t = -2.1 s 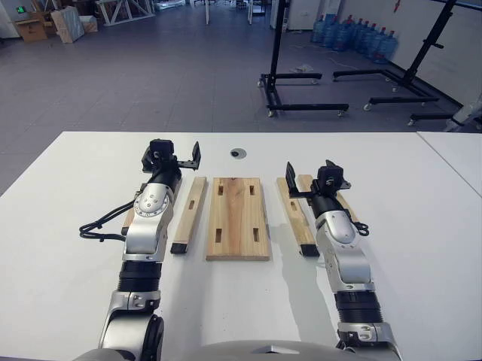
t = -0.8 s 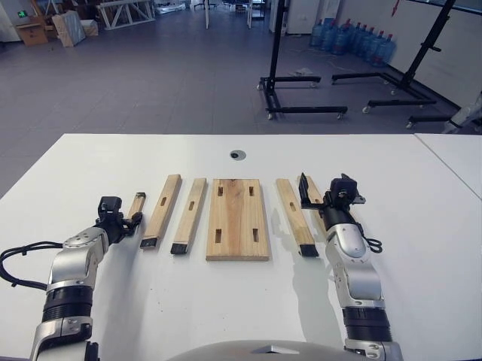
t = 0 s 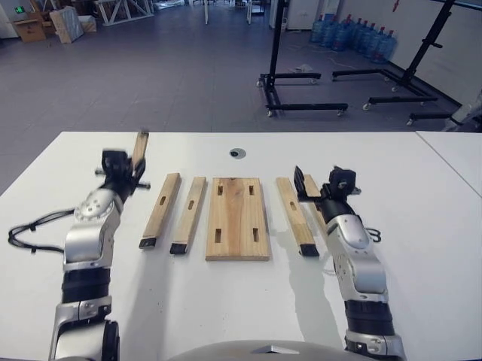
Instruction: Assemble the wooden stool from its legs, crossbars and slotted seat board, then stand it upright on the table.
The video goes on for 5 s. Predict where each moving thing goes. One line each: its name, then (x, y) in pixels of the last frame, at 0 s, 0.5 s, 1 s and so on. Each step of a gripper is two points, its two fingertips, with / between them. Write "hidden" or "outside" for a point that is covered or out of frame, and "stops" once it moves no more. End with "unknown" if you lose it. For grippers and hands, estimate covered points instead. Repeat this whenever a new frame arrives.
short wooden crossbar: (138, 156) (236, 153) (249, 171) (252, 173) (258, 174) (293, 177) (314, 182) (309, 189) (308, 189) stops
left gripper: (130, 158)/(144, 158) (230, 152)/(242, 160) (240, 170)/(251, 180) (245, 172)/(256, 183) (246, 172)/(260, 188) (229, 164)/(247, 178) (219, 160)/(238, 172) (221, 163)/(240, 175) (221, 166)/(240, 178) (222, 167)/(241, 179) (224, 168)/(242, 181)
right gripper: (296, 166)/(335, 166) (258, 132)/(255, 125) (247, 152)/(261, 153) (250, 157)/(262, 158) (256, 157)/(266, 159) (291, 160)/(302, 163) (311, 167)/(322, 168) (307, 174)/(317, 174) (305, 174)/(316, 174) (302, 176)/(314, 175) (299, 177)/(311, 176)

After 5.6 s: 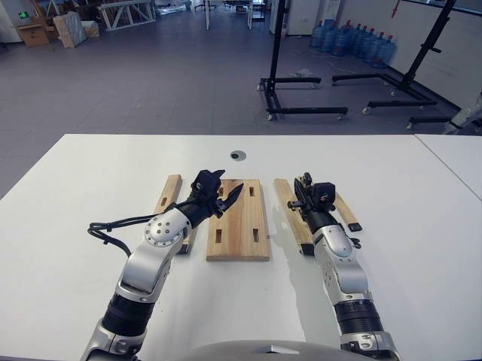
short wooden crossbar: (302, 192) (302, 192) (300, 193) (300, 193) (300, 193) (300, 193) (300, 193) (300, 193) (300, 193) (303, 146) (278, 137)
wooden stool leg: (294, 216) (297, 215) (297, 214) (297, 214) (297, 214) (297, 214) (297, 214) (297, 214) (296, 214) (289, 160) (249, 147)
left gripper: (225, 170)/(244, 183) (227, 171)/(246, 184) (228, 173)/(247, 185) (221, 170)/(241, 180) (183, 153)/(206, 158) (181, 155)/(203, 160) (183, 158)/(205, 162) (187, 161)/(209, 165) (190, 162)/(212, 167) (210, 121)/(221, 119) (218, 105)/(229, 102)
right gripper: (295, 179)/(307, 178) (296, 168)/(315, 165) (296, 140)/(320, 136) (286, 138)/(307, 135) (288, 149)/(310, 146) (299, 170)/(324, 168) (300, 193)/(326, 190) (295, 216)/(319, 212) (292, 230)/(314, 225) (288, 183)/(310, 176) (257, 180)/(278, 168)

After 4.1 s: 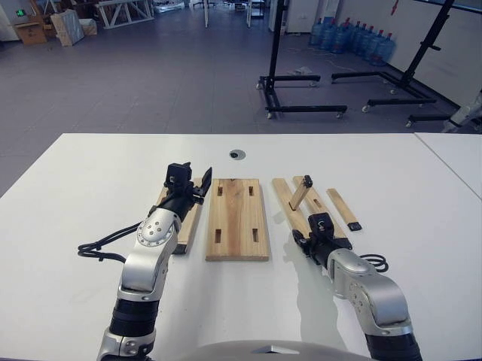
short wooden crossbar: (300, 193) (304, 135) (272, 137) (261, 144) (261, 149) (251, 148) (238, 146) (226, 143) (213, 162) (201, 187) (210, 208)
wooden stool leg: (296, 214) (287, 147) (239, 147) (227, 147) (227, 148) (217, 147) (204, 145) (192, 143) (180, 160) (169, 181) (175, 193)
slotted wooden seat board: (237, 218) (237, 218) (237, 218) (237, 218) (237, 218) (233, 218) (228, 218) stops
left gripper: (190, 162)/(212, 167) (215, 111)/(224, 108) (218, 104)/(231, 101) (214, 102)/(228, 100) (214, 103)/(227, 102) (201, 105)/(216, 104) (184, 106)/(203, 106) (167, 107)/(189, 108) (158, 126)/(179, 126) (151, 150)/(170, 149) (168, 165)/(182, 166)
right gripper: (293, 230)/(313, 226) (287, 171)/(309, 164) (249, 182)/(270, 169) (241, 184)/(262, 169) (241, 185)/(261, 170) (237, 201)/(256, 185) (231, 222)/(250, 203) (226, 243)/(244, 221) (239, 244)/(259, 226) (258, 240)/(280, 227) (262, 236)/(284, 224)

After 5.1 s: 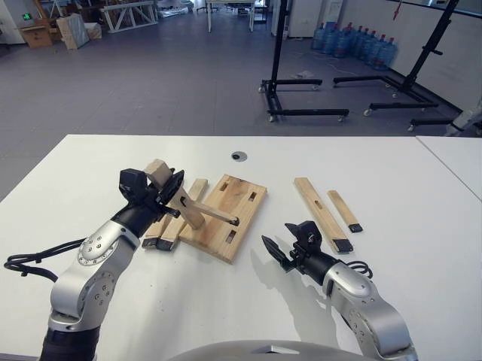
short wooden crossbar: (212, 212) (212, 208) (212, 207) (220, 205) (222, 204) (231, 207) (259, 213) (274, 216) stops
wooden stool leg: (176, 196) (177, 190) (177, 189) (184, 190) (186, 190) (194, 195) (220, 208) (237, 221) stops
slotted wooden seat board: (225, 217) (227, 215) (228, 214) (232, 211) (233, 210) (236, 210) (245, 215) (252, 220) stops
wooden stool leg: (160, 210) (160, 210) (160, 210) (160, 210) (160, 210) (160, 210) (160, 210) (160, 210) (160, 210) (160, 210) (168, 150)
left gripper: (171, 168)/(184, 170) (147, 80)/(166, 77) (155, 103)/(172, 100) (185, 91)/(196, 88) (168, 115)/(182, 113) (173, 160)/(191, 159) (212, 179)/(228, 182) (195, 163)/(211, 164) (172, 178)/(190, 178) (151, 202)/(170, 202) (156, 152)/(177, 153)
right gripper: (262, 235)/(285, 223) (258, 238)/(280, 225) (256, 237)/(279, 224) (254, 236)/(277, 224) (255, 237)/(278, 225) (257, 237)/(279, 225) (268, 229)/(292, 219) (322, 189)/(355, 187) (335, 177)/(370, 177) (334, 174)/(370, 174) (320, 136)/(351, 137)

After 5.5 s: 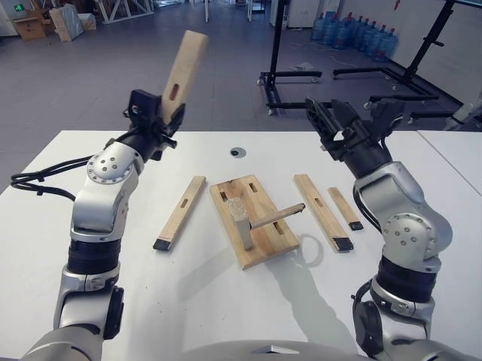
short wooden crossbar: (276, 216) (276, 216) (276, 216) (276, 216) (276, 216) (276, 216) (281, 210) (276, 200) (268, 189) stops
wooden stool leg: (240, 223) (240, 223) (240, 223) (240, 223) (240, 223) (241, 223) (248, 216) (244, 207) (237, 197) stops
slotted wooden seat board: (253, 221) (253, 221) (253, 221) (253, 221) (253, 221) (253, 221) (257, 217) (253, 210) (246, 202) stops
wooden stool leg: (176, 90) (213, 106) (249, 121) (280, 132) (332, 140) (346, 147) (336, 158) (320, 166) (302, 172) (297, 171) (295, 172)
left gripper: (161, 102)/(185, 104) (194, 114)/(215, 123) (227, 127)/(246, 143) (237, 117)/(258, 137) (225, 138)/(244, 162) (245, 192)/(259, 220) (254, 190)/(267, 212) (249, 179)/(262, 198) (241, 169)/(255, 185) (243, 171)/(257, 187) (245, 172)/(258, 188)
right gripper: (307, 99)/(332, 100) (295, 99)/(317, 101) (283, 100)/(303, 103) (285, 103)/(302, 106) (335, 115)/(351, 118) (348, 123)/(365, 126) (331, 136)/(351, 137) (312, 146)/(332, 146) (294, 155)/(313, 154) (288, 155)/(307, 156) (285, 157)/(305, 157)

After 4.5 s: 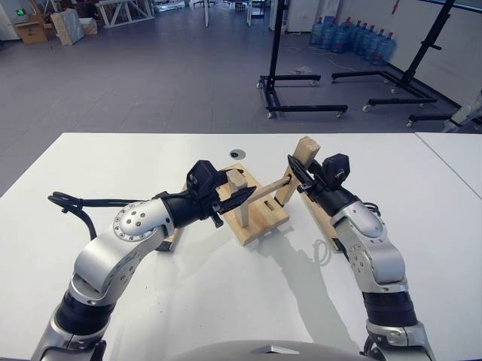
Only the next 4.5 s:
right gripper: (288, 155)/(307, 156) (285, 157)/(305, 157) (286, 149)/(307, 149) (289, 152)/(307, 151) (290, 154)/(306, 153) (289, 156)/(304, 153) (289, 158)/(303, 154) (288, 149)/(302, 145) (288, 151)/(302, 148) (288, 157)/(302, 153)

